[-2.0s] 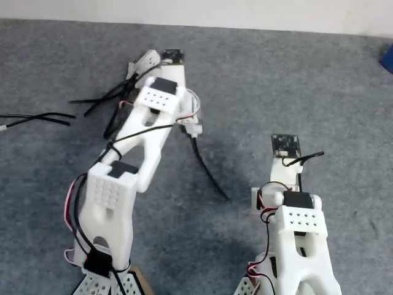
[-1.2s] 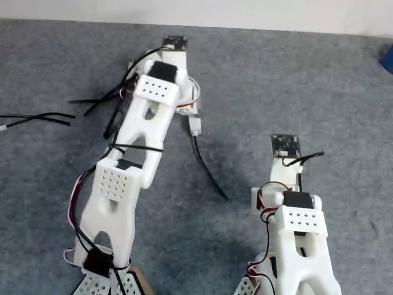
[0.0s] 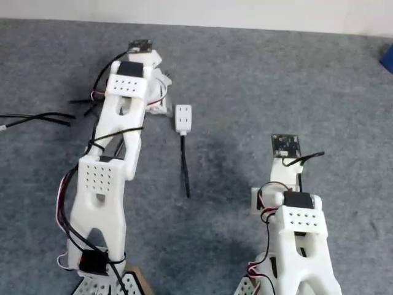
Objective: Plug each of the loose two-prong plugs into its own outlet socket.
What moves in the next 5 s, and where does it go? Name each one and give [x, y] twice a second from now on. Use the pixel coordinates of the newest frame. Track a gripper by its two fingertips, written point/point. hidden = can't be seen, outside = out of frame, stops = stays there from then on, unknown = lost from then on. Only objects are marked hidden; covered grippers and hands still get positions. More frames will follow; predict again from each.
white outlet socket with black cord: [184, 143] [184, 143] [169, 148] [154, 153] [142, 157] hidden hidden hidden [137, 221] stops
left gripper: [154, 117]/[172, 117] [174, 117]/[194, 117] [172, 128]/[186, 132] [169, 138]/[178, 147] [167, 157]/[171, 170] [166, 208]/[168, 225] [141, 179]/[147, 193] [117, 150]/[126, 162] [92, 122]/[106, 130] [105, 102]/[119, 110] [130, 101]/[147, 110]

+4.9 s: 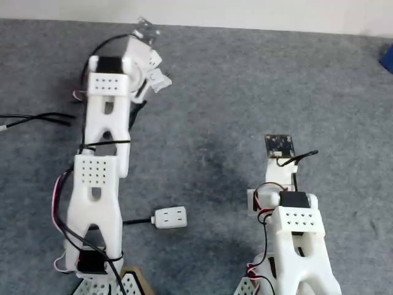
white outlet socket with curved black cord: [124, 90] [124, 90] [123, 96] [107, 93] [101, 93] [99, 95] stops
white outlet socket with black cord: [130, 77] [130, 77] [129, 76] [126, 61] [127, 63] [129, 70] [131, 74] stops
white two-prong plug with black cord: [142, 103] [142, 103] [130, 104] [96, 93] hidden hidden hidden hidden [43, 138] stops
white two-prong plug with black cord: [133, 116] [133, 116] [122, 117] [86, 112] [69, 110] [58, 108] [49, 112] [42, 123] [36, 134] [35, 139] [36, 139]
left gripper: [130, 100]/[146, 109] [130, 104]/[151, 113] [120, 106]/[132, 113] [91, 95]/[98, 99] [73, 86]/[80, 89] [60, 78]/[67, 81] [49, 82]/[57, 84] [44, 102]/[51, 104] [38, 122]/[46, 124] [37, 131]/[45, 133] [41, 132]/[48, 134]
right gripper: [260, 208]/[267, 208] [260, 209]/[267, 209] [259, 209]/[266, 209] [259, 210]/[266, 210] [267, 206]/[274, 207] [276, 202]/[284, 204] [281, 200]/[288, 202] [277, 202]/[284, 203] [273, 204]/[280, 205] stops

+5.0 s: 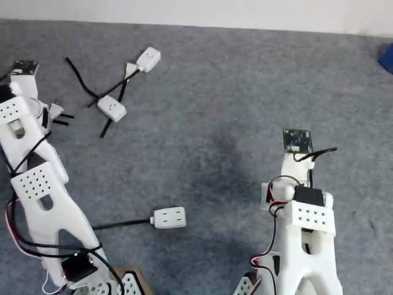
white two-prong plug with black cord: [42, 138] [41, 120] [85, 116] [112, 123] [119, 129] stops
white two-prong plug with black cord: [36, 139] [40, 121] [87, 120] [114, 121] [120, 124] [121, 126] [121, 121] [137, 129] [173, 161] [209, 194] [231, 213]
left gripper: [41, 132]/[48, 134] [43, 112]/[50, 115] [92, 109]/[98, 114] [120, 113]/[126, 119] [127, 118]/[133, 123] [126, 118]/[135, 124] [128, 110]/[136, 117] [146, 113]/[152, 120] [184, 136]/[189, 146] [222, 158]/[225, 172] [220, 145]/[228, 159]
right gripper: [271, 205]/[279, 205] [271, 205]/[279, 205] [271, 205]/[279, 205] [271, 205]/[279, 205] [271, 205]/[279, 205] [271, 205]/[279, 205] [271, 205]/[279, 205] [277, 208]/[284, 209] [290, 218]/[297, 219] [303, 227]/[310, 229] [304, 226]/[311, 229]

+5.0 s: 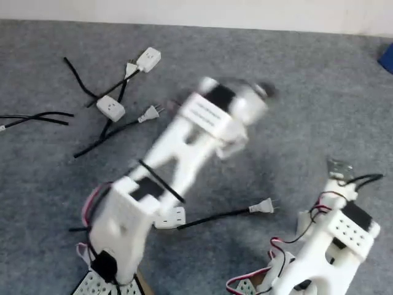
white outlet socket with black cord: [137, 221] [137, 221] [137, 221] [137, 221] [137, 221] [138, 222] [144, 225] [147, 227] stops
white two-prong plug with black cord: [231, 213] [231, 213] [231, 213] [231, 213] [231, 213] [232, 213] [237, 210] [235, 171] [227, 128] [205, 108] [190, 101]
left gripper: [220, 145]/[228, 159] [139, 144]/[151, 155] [91, 150]/[104, 160] [97, 168]/[110, 177] [106, 179]/[119, 187] [106, 180]/[119, 188] [106, 180]/[119, 188] [114, 172]/[128, 179] [124, 162]/[140, 167] [135, 150]/[157, 155] [155, 157]/[177, 164]
right gripper: [304, 226]/[311, 229] [273, 216]/[280, 211] [253, 214]/[257, 201] [252, 219]/[251, 202] [255, 217]/[254, 204] [255, 213]/[255, 206] [255, 213]/[257, 206] [245, 191]/[249, 187] [228, 164]/[236, 164] [199, 144]/[207, 144] [184, 140]/[193, 140]

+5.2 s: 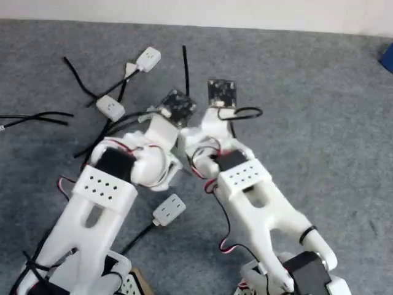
white two-prong plug with black cord: [187, 101] [184, 108] [185, 116] [201, 115] [206, 110] [198, 118] [198, 130] [177, 154] [164, 169] [164, 169] [170, 162]
left gripper: [165, 165]/[186, 173] [160, 162]/[183, 171] [154, 160]/[177, 168] [151, 160]/[173, 167] [152, 160]/[173, 166] [151, 155]/[173, 161] [148, 147]/[171, 153] [122, 143]/[144, 144] [106, 141]/[128, 140] stops
right gripper: [182, 143]/[190, 143] [180, 149]/[188, 149] [183, 156]/[190, 155] [194, 152]/[202, 152] [195, 144]/[203, 146] [188, 151]/[196, 152] [192, 162]/[200, 162] [181, 183]/[189, 180] [172, 195]/[180, 192] [172, 195]/[180, 192] [178, 192]/[185, 189]

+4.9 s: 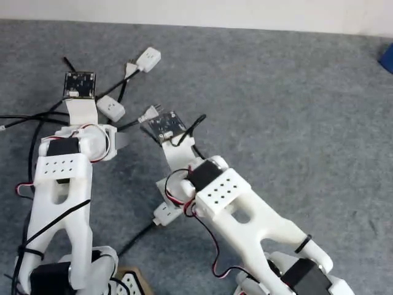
white two-prong plug with black cord: [165, 165] [189, 153] [203, 139] [198, 135] hidden hidden hidden hidden [200, 136] stops
left gripper: [106, 141]/[128, 140] [106, 141]/[129, 141] [113, 143]/[136, 143] [133, 150]/[157, 152] [129, 151]/[154, 153] stops
right gripper: [174, 194]/[181, 191] [194, 184]/[201, 182] [204, 172]/[212, 171] [194, 161]/[201, 160] [201, 171]/[208, 167] [205, 165]/[211, 161] [209, 160]/[215, 156] [213, 156]/[219, 152] [207, 158]/[214, 153] [204, 158]/[213, 151] [204, 157]/[216, 149]

